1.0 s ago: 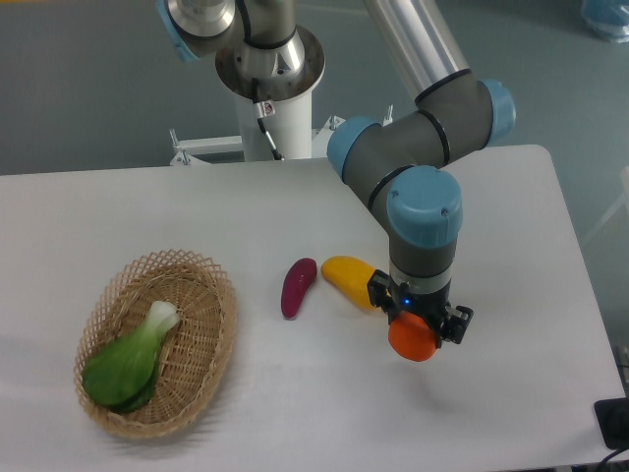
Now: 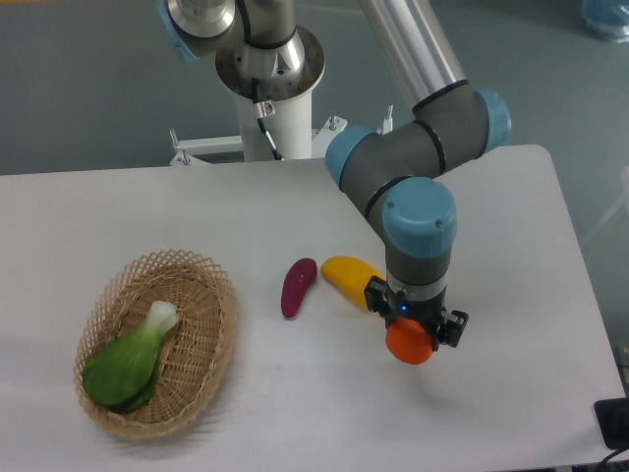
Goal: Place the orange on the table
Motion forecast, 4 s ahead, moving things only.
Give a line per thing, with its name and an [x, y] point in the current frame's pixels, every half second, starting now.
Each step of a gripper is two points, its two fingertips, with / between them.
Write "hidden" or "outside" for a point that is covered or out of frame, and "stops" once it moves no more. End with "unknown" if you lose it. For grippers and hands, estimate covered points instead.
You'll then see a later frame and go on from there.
orange: [409, 340] [375, 347] [340, 354] [310, 364] [297, 380] stops
gripper: [428, 341]/[398, 328] [391, 369]/[362, 357] [347, 379]/[319, 367] [338, 361]/[296, 341] [352, 360]/[303, 339] [395, 361]/[341, 343] [434, 345]/[377, 329] [459, 331]/[402, 309] [469, 325]/[413, 297]

